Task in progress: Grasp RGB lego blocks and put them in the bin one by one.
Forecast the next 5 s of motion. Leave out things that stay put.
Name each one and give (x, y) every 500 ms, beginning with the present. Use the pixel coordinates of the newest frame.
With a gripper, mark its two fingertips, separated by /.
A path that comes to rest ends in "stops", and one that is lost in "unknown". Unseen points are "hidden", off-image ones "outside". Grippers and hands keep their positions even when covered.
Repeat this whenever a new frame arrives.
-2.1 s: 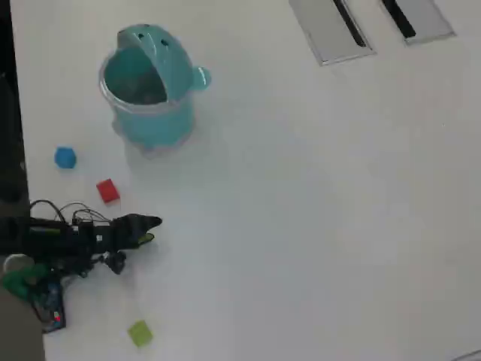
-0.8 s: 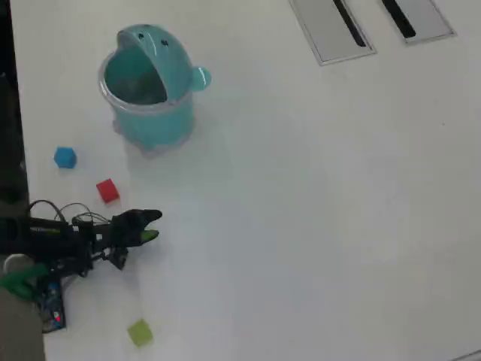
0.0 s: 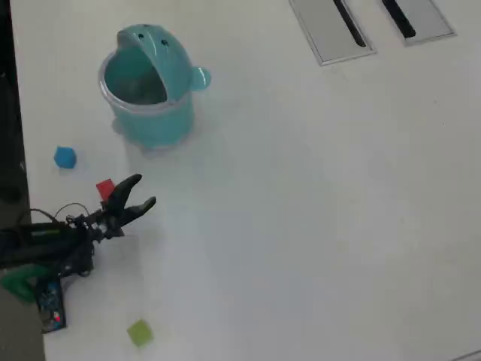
red block: (108, 191) (108, 191) (108, 191) (108, 191) hidden (108, 191) (108, 191) (109, 191) (107, 181) (102, 157) (96, 96)
gripper: (144, 181)/(151, 194) (135, 172)/(144, 184) (126, 160)/(138, 170) (122, 163)/(134, 171) (111, 176)/(123, 178) (97, 185)/(111, 184) (99, 188)/(112, 186) (104, 193)/(116, 191) (108, 195)/(116, 194) (101, 167)/(109, 167) (85, 90)/(95, 90)

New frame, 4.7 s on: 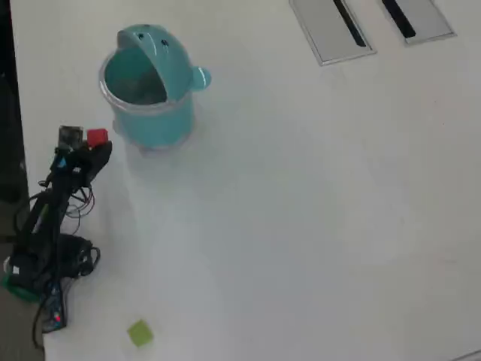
red block: (98, 138) (95, 68) (123, 71) (136, 85) (149, 100) stops
gripper: (95, 138)/(104, 139) (93, 71)/(103, 71) (122, 73)/(130, 73) (129, 74)/(138, 73) (134, 95)/(145, 96) (150, 109)/(160, 115) (164, 146)/(171, 156) (183, 198)/(182, 217) (179, 241)/(171, 260) (162, 290)/(147, 307) (148, 313)/(131, 327)

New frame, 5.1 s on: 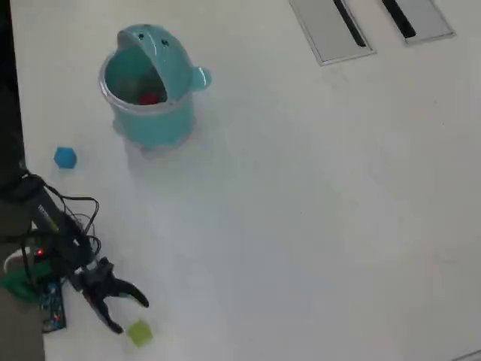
green block: (140, 333) (140, 333) (140, 333) (140, 333) (140, 333) (140, 333) (140, 333) hidden (153, 329) (163, 300) (171, 256)
gripper: (145, 316)/(128, 329) (140, 318)/(124, 330) (139, 319)/(125, 331) (143, 340)/(128, 353) (141, 324)/(127, 336) (147, 320)/(134, 332) (153, 328)/(139, 340) (152, 343)/(144, 349) (164, 334)/(156, 341) (178, 301)/(172, 310) (182, 249)/(179, 259)

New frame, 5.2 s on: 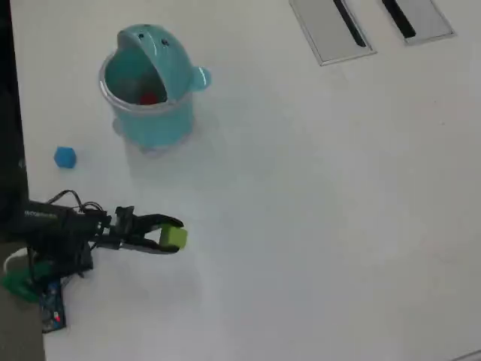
green block: (174, 238) (150, 145) (111, 94) hidden hidden hidden hidden hidden hidden hidden hidden
gripper: (184, 231)/(183, 241) (154, 134)/(160, 141) (103, 80)/(112, 82) (118, 56)/(130, 59) (113, 69)/(129, 71) (76, 101)/(92, 102) (41, 133)/(58, 129) (44, 147)/(59, 143) (52, 155)/(66, 150) (56, 157)/(69, 152) (59, 157)/(71, 153)

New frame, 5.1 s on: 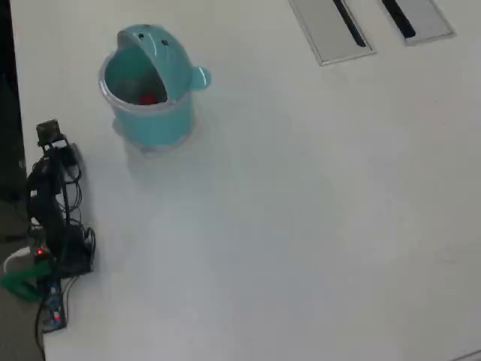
blue block: hidden (62, 144) (67, 122) (72, 119) (73, 141) hidden hidden hidden hidden (70, 123) (93, 73)
gripper: (59, 157)/(71, 153) (55, 147)/(68, 144) (61, 129)/(75, 126) (73, 82)/(87, 82) (70, 143)/(83, 141) (71, 167)/(83, 164) (70, 176)/(83, 172) (68, 180)/(81, 175) (74, 178)/(82, 176) (68, 126)/(76, 125) (88, 57)/(97, 58)

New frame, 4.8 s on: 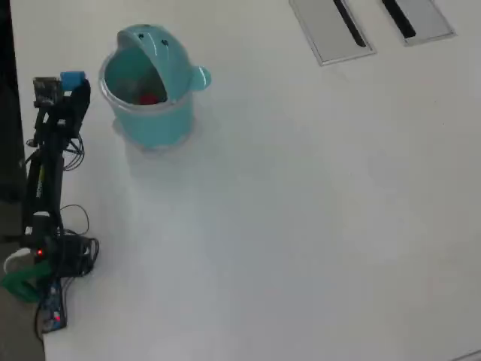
blue block: (73, 81) (123, 59) (156, 102) stops
gripper: (73, 79)/(82, 79) (119, 56)/(128, 57) (100, 45)/(115, 47) (96, 80)/(112, 84) (112, 94)/(127, 105) (127, 105)/(140, 119) (151, 129)/(160, 142) (166, 157)/(173, 166) (165, 178)/(171, 186) (161, 197)/(166, 204) (154, 203)/(159, 210)

